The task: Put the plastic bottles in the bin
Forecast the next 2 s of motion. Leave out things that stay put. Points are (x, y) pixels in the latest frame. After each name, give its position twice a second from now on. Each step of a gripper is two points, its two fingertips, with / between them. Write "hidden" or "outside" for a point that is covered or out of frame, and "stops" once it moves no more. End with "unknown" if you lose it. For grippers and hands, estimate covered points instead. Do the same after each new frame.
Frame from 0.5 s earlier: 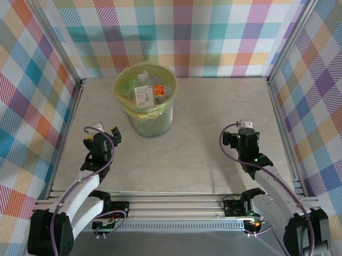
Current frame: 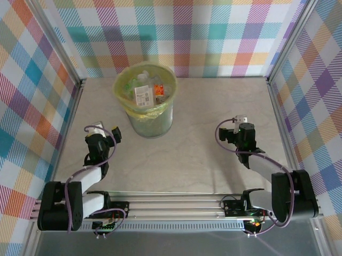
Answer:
robot's left gripper: (95, 133)/(113, 128) (105, 133)/(122, 130) (109, 126)/(127, 125) stops

